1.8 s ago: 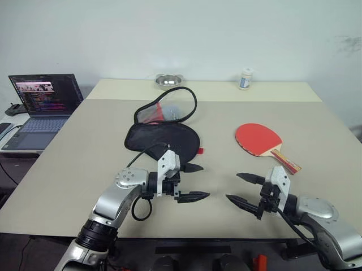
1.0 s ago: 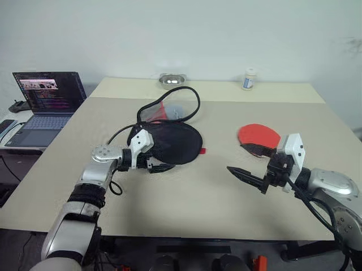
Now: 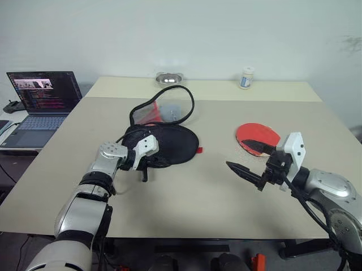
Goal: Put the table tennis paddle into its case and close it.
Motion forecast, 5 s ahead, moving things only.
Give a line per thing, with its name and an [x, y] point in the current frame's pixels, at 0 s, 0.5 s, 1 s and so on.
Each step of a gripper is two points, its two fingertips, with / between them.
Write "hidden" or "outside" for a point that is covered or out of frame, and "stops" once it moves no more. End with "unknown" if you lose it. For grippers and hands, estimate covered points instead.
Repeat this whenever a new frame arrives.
red and black paddle case: [162, 128] [182, 135] [180, 134] [181, 133] [179, 131] [178, 130] [184, 131] [202, 142] [209, 144] stops
blue and white plush zipper charm: [169, 112] [175, 117] [173, 116] [173, 116] [171, 115] [170, 114] [175, 115] [184, 124] [187, 126] stops
left gripper: [171, 164]/[171, 160] [210, 170]/[210, 166] [225, 181]/[218, 164] [187, 171]/[182, 152] [187, 171]/[182, 152] [189, 168]/[185, 151] [188, 167]/[188, 163] [221, 174]/[220, 171] [233, 173]/[228, 163] [216, 167]/[209, 154] [210, 166]/[203, 152]
right gripper: [226, 161]/[241, 141] [236, 165]/[252, 145] [240, 171]/[255, 150] [220, 174]/[236, 163] [211, 163]/[227, 157] [204, 166]/[220, 158] [227, 173]/[242, 160] [244, 187]/[257, 170] [244, 184]/[259, 168] [233, 172]/[250, 165] [220, 166]/[236, 162]

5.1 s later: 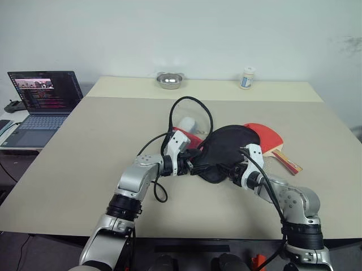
red table tennis paddle: [264, 144] [264, 144] [264, 144] [264, 144] [264, 144] [264, 144] [263, 143] [282, 139] [245, 127] [240, 135] [235, 141]
red and black paddle case: [210, 143] [211, 146] [212, 148] [213, 149] [213, 150] [213, 150] [213, 150] [217, 150] [211, 149] stops
left gripper: [210, 166]/[203, 152] [212, 169]/[203, 154] [215, 170]/[205, 155] [217, 172]/[207, 155] [215, 171]/[205, 154] [211, 169]/[201, 153] [208, 168]/[197, 152] [208, 168]/[198, 152] [212, 170]/[202, 153] stops
right gripper: [217, 165]/[232, 161] [222, 170]/[232, 165] [232, 169]/[242, 161] [242, 167]/[252, 156] [253, 164]/[267, 152] [262, 160]/[276, 151] [269, 157]/[281, 151] [288, 154]/[293, 150] [246, 147]/[251, 144] [238, 154]/[244, 152] [232, 159]/[238, 157]

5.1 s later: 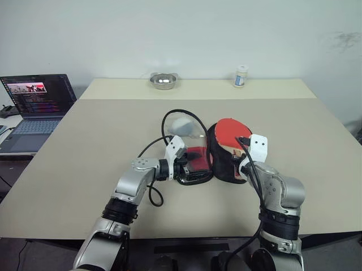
red table tennis paddle: [234, 142] [233, 144] [233, 145] [234, 145] [240, 146] [240, 146] [238, 145] [239, 145] [236, 145] [222, 146] [209, 168]
red and black paddle case: [209, 149] [209, 149] [209, 149] [209, 149] [216, 150] [239, 152] [236, 151] [238, 151] [234, 151] [222, 151] [210, 176]
blue and white plush zipper charm: [183, 126] [183, 126] [183, 126] [183, 126] [189, 125] [189, 125] [187, 125] [189, 125] [187, 125] [179, 128] [175, 137]
left gripper: [212, 172]/[201, 155] [211, 173]/[200, 156] [202, 175]/[193, 159] [173, 178]/[165, 164] [179, 158]/[170, 147] [242, 139]/[239, 136] [224, 143]/[223, 140] [204, 148]/[203, 146] [205, 149]/[204, 147] [187, 168]/[185, 166] [180, 182]/[179, 180]
right gripper: [231, 160]/[238, 158] [228, 161]/[238, 158] [226, 156]/[242, 149] [245, 160]/[262, 142] [254, 174]/[268, 152] [278, 172]/[294, 150] [264, 162]/[282, 150] [246, 160]/[263, 155] [242, 160]/[249, 157] [226, 162]/[231, 160] [214, 187]/[218, 184]

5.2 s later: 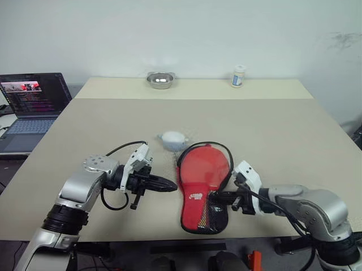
red table tennis paddle: [204, 177] [209, 180] [209, 180] [209, 180] [209, 180] [209, 180] [209, 180] [210, 180] [211, 180] [214, 180] [215, 180]
red and black paddle case: [205, 186] [210, 190] [209, 191] [209, 191] [209, 191] [209, 191] [209, 191] [210, 191] [211, 192] [213, 192] [214, 192]
blue and white plush zipper charm: [173, 141] [174, 146] [174, 146] [174, 146] [174, 146] [176, 147] [178, 147] [182, 139] [193, 128] [227, 130] [251, 141]
left gripper: [178, 188]/[176, 185] [180, 189]/[179, 187] [182, 187]/[181, 185] [182, 167]/[176, 160] [180, 143]/[169, 129] [184, 148]/[175, 136] [184, 149]/[179, 141] [187, 140]/[182, 133] [198, 130]/[192, 124] [232, 132]/[227, 125] [257, 145]/[253, 137]
right gripper: [209, 197]/[213, 194] [218, 201]/[222, 198] [234, 207]/[242, 187] [221, 198]/[232, 177] [200, 185]/[213, 169] [193, 182]/[206, 165] [192, 182]/[205, 166] [192, 184]/[205, 168] [193, 185]/[206, 168] [194, 190]/[206, 172] [193, 194]/[204, 174]

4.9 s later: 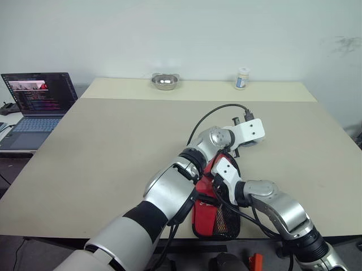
red table tennis paddle: [215, 180] [213, 180] [213, 180] [214, 181] [214, 181] [214, 181] [214, 181] [216, 182] [218, 183] [221, 185] [223, 187]
red and black paddle case: [214, 192] [213, 192] [213, 192] [214, 193] [214, 193] [214, 193] [214, 193] [216, 193] [218, 194] [221, 196] [223, 198]
blue and white plush zipper charm: [251, 137] [250, 153] [248, 157] [251, 158] [251, 158] [250, 157] [252, 155] [265, 170] [275, 188] [272, 224] [268, 260]
left gripper: [256, 141]/[252, 133] [259, 157]/[253, 147] [251, 144]/[238, 131] [223, 134]/[212, 118] [222, 167]/[217, 148] [225, 176]/[219, 156] [226, 176]/[221, 156] [228, 177]/[223, 157] [231, 179]/[225, 158] [234, 181]/[228, 161] [237, 184]/[231, 163]
right gripper: [193, 194]/[205, 174] [192, 193]/[204, 174] [192, 193]/[204, 174] [203, 188]/[215, 169] [231, 170]/[245, 149] [239, 161]/[256, 146] [238, 163]/[252, 149] [255, 173]/[266, 163] [270, 189]/[278, 181] [270, 223]/[277, 216] [270, 257]/[276, 250]

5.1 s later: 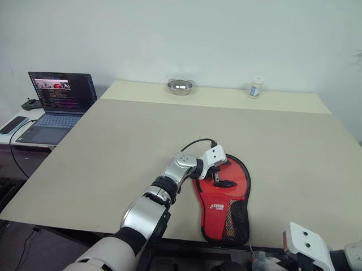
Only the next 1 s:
blue and white plush zipper charm: [268, 267] [253, 262] [242, 259]
right gripper: [270, 264]/[276, 257] [260, 218]/[271, 203] [254, 178]/[269, 161]

